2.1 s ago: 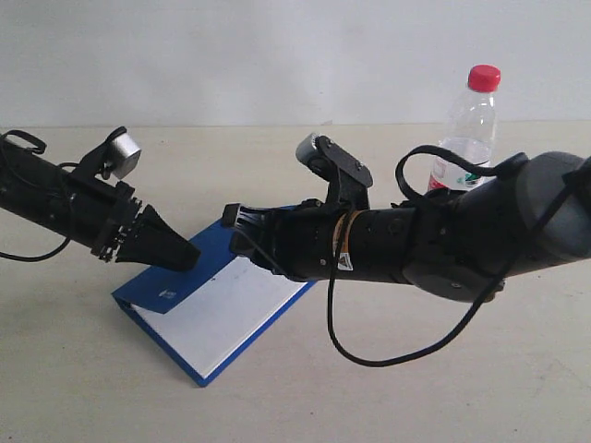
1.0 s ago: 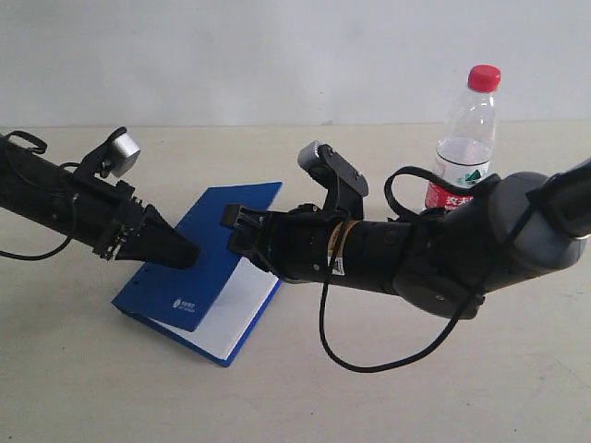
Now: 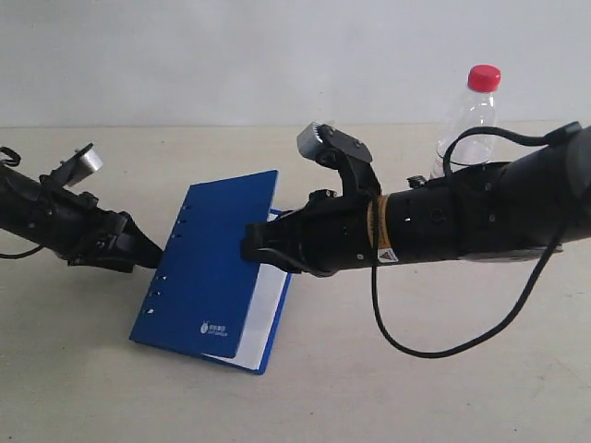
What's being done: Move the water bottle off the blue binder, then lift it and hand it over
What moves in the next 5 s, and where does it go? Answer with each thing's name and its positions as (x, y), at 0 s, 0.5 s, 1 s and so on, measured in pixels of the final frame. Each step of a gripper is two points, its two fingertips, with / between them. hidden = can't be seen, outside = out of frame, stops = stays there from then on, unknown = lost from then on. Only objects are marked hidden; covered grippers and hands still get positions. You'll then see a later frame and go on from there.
blue binder: (213, 271) (225, 283) (236, 296) (251, 315) (255, 317) (258, 293) (264, 257) (268, 220) (234, 196) (194, 151) (164, 88)
robot's left gripper: (140, 266)/(166, 262) (180, 268)/(194, 258) (180, 275)/(192, 268) (199, 301)/(209, 295) (231, 315)/(241, 311) (244, 315)/(253, 313) (249, 271)/(255, 274) (255, 221)/(260, 225) (202, 194)/(207, 196) (181, 168)/(186, 170) (145, 74)/(154, 71)
robot's right gripper: (245, 254)/(245, 254) (245, 277)/(245, 277) (265, 310)/(265, 310) (297, 338)/(298, 338) (293, 329)/(294, 329) (289, 326)/(296, 326) (272, 289)/(303, 289) (295, 222)/(331, 221) (343, 248)/(379, 246) (376, 237)/(376, 237) (368, 243)/(368, 243)

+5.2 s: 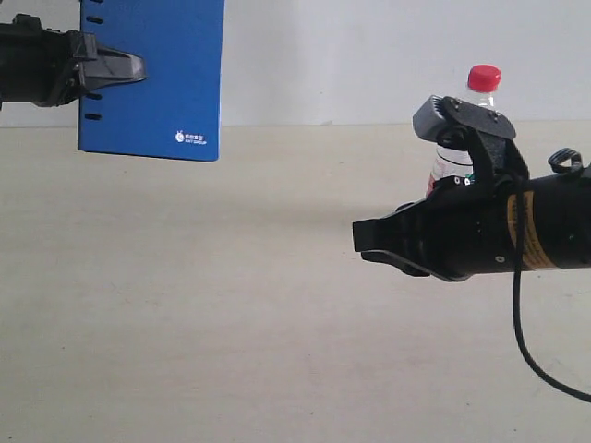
blue binder: (151, 63) (153, 58) (164, 41) (172, 27) (176, 22) (180, 19) (185, 22) (188, 24) (191, 30) (197, 66) (211, 68)
robot's left gripper: (134, 71)/(145, 67) (136, 67)/(146, 61) (133, 89)/(154, 81) (96, 53)/(124, 47) outside outside outside outside outside stops
robot's right gripper: (362, 247)/(362, 247) (356, 252)/(356, 252) (355, 253)/(355, 253) (352, 255)/(352, 255) (359, 244)/(359, 244) (495, 42)/(495, 42) outside outside outside outside outside

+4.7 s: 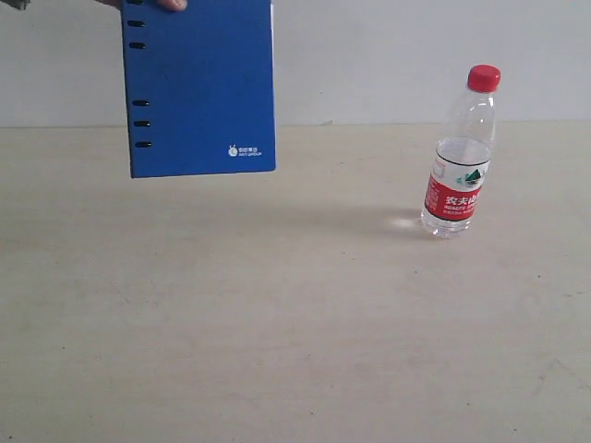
blue binder: (199, 80) (215, 65) (221, 58) (229, 41) (240, 25) (244, 30) (249, 41) (246, 54) (248, 45) stops

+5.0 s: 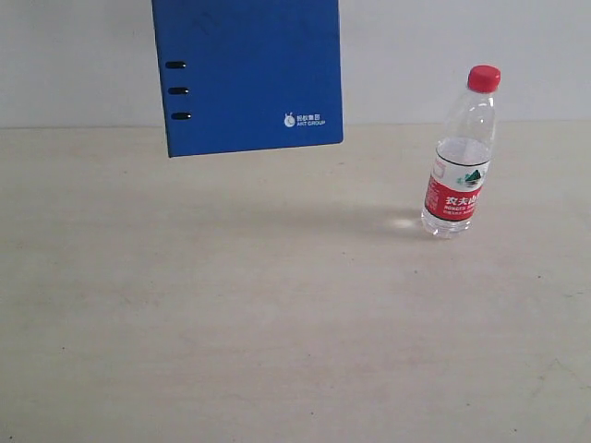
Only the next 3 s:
blue binder: (248, 41) (248, 41) (258, 63) (261, 66) (263, 72) (262, 87) (264, 90)

